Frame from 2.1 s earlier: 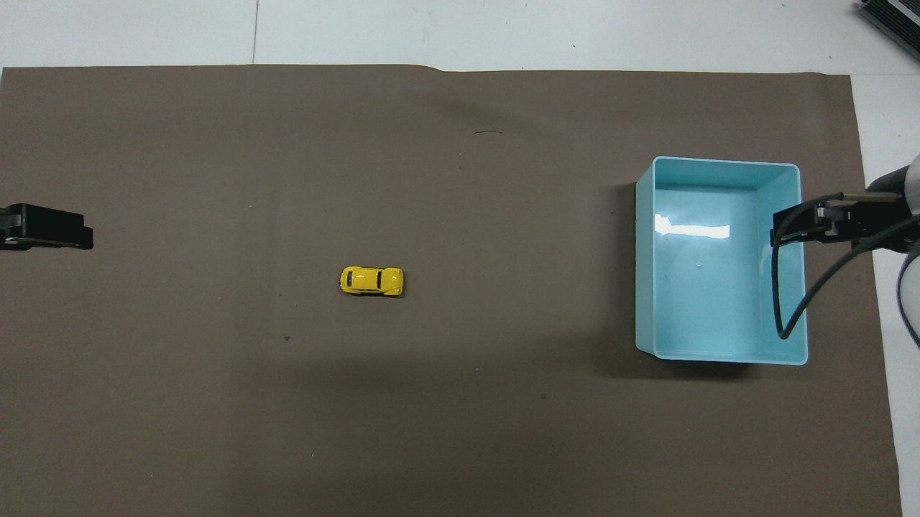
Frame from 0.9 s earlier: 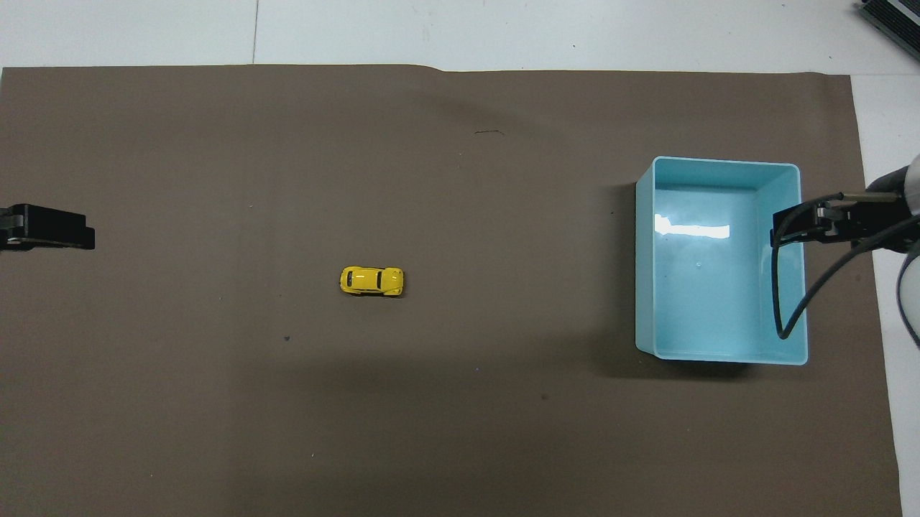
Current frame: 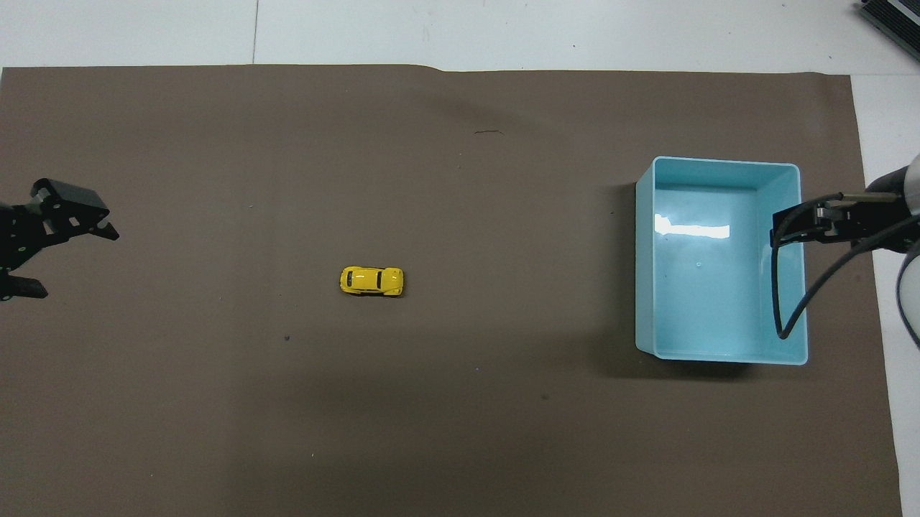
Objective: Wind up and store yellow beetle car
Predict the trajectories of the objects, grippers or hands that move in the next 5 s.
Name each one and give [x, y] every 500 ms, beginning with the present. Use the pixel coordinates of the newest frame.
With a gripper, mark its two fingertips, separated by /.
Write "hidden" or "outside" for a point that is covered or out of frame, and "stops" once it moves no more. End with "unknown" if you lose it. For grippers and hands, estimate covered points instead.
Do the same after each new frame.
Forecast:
robot's left gripper: [110, 234]/[46, 292] [114, 228]/[93, 300] [149, 213]/[147, 281] [267, 216]/[267, 273] [343, 235]/[342, 288] [361, 249]/[359, 299] [375, 257]/[374, 301] [376, 261]/[377, 285] [378, 257]/[380, 280] [368, 256]/[370, 279] [321, 256]/[324, 279]

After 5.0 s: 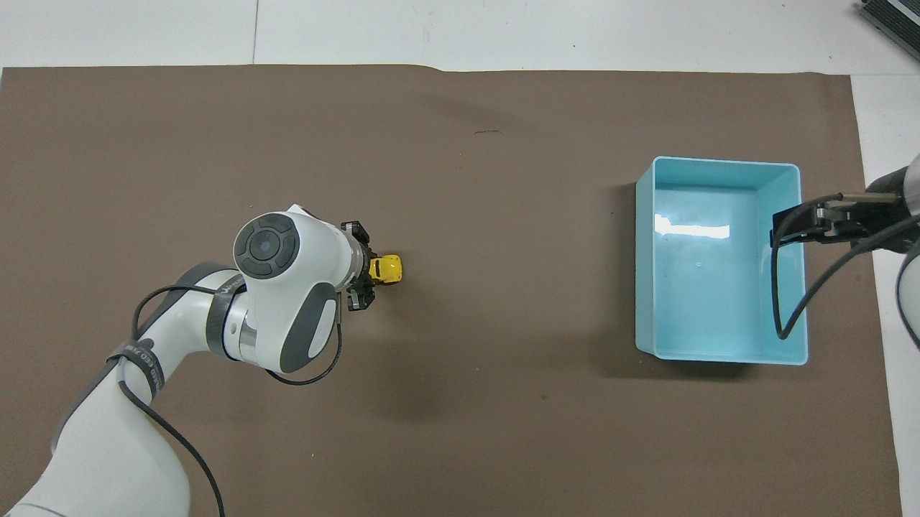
yellow toy beetle car: [371, 270] [296, 269] [292, 269] [417, 256] [605, 234] stops
robot's left gripper: [317, 256]/[320, 279] [290, 256]/[293, 279] [282, 236]/[289, 277] [274, 204]/[282, 256] [269, 200]/[279, 252] [263, 182]/[274, 236] [220, 140]/[233, 201] [190, 130]/[177, 196] [166, 135]/[123, 187] [142, 171]/[74, 192] [98, 205]/[20, 219]
robot's right gripper: [856, 242]/[779, 237] [856, 242]/[779, 237] [856, 242]/[779, 237] [855, 242]/[779, 237] [857, 242]/[780, 237] [860, 241]/[782, 236] [832, 242]/[758, 232] [763, 249]/[695, 232] [687, 265]/[628, 233] [622, 271]/[587, 224] [614, 258]/[594, 209]

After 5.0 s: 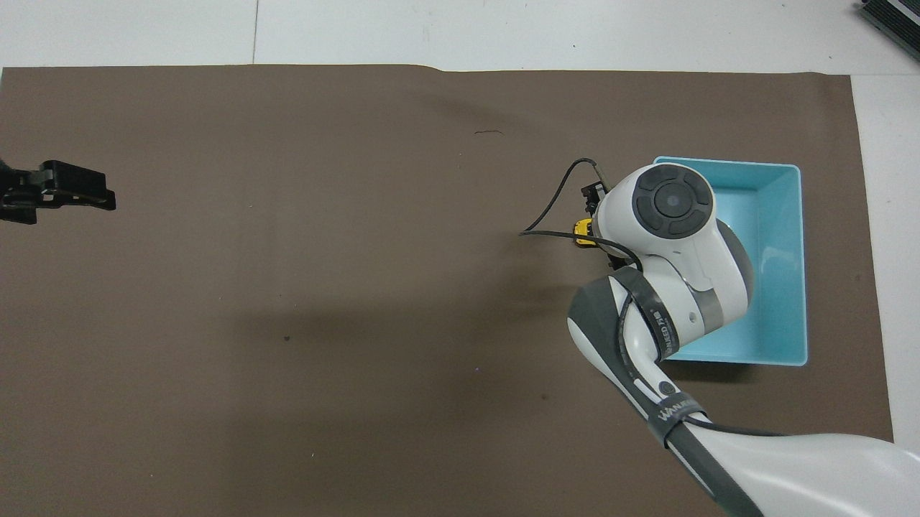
yellow toy beetle car: [605, 233] [605, 233] [605, 233] [605, 230] [588, 226] [621, 222] [687, 220] [737, 223] [752, 239] [734, 273] [727, 295]
robot's left gripper: [102, 203]/[25, 216] [80, 243]/outside [77, 255]/outside [69, 257]/outside [71, 258]/outside [70, 258]/outside [70, 263]/outside stops
robot's right gripper: [615, 258]/[594, 209] [616, 258]/[602, 210] [612, 251]/[602, 206] [607, 233]/[602, 210] [586, 232]/[580, 208] [638, 229]/[627, 204] [718, 222]/[700, 201] [773, 228]/[750, 210] [770, 246]/[745, 232] [730, 287]/[706, 280] [742, 289]/[717, 291]

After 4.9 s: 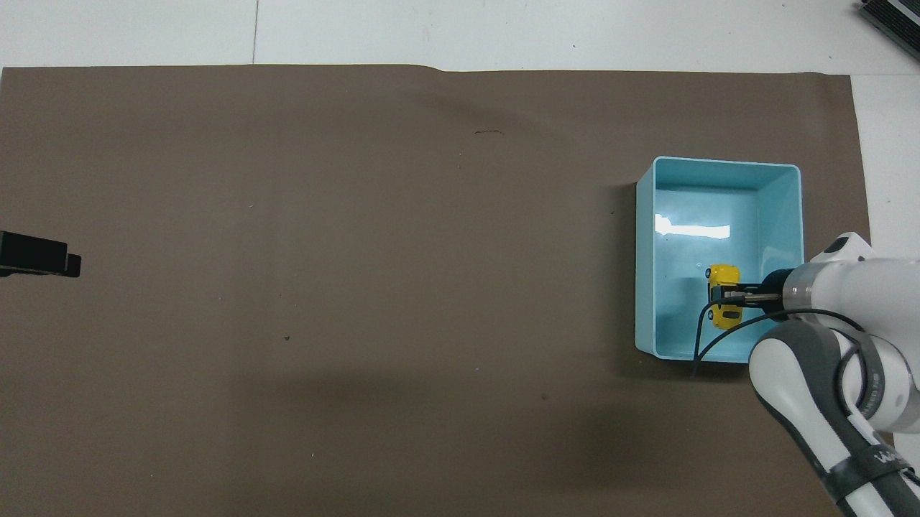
robot's right gripper: [740, 293]/[716, 293] [744, 289]/[720, 294] [758, 279]/[714, 288] [801, 255]/[745, 256] [817, 259]/[751, 249] [868, 279]/[791, 266] [865, 277]/[787, 261] [863, 268]/[785, 254] stops

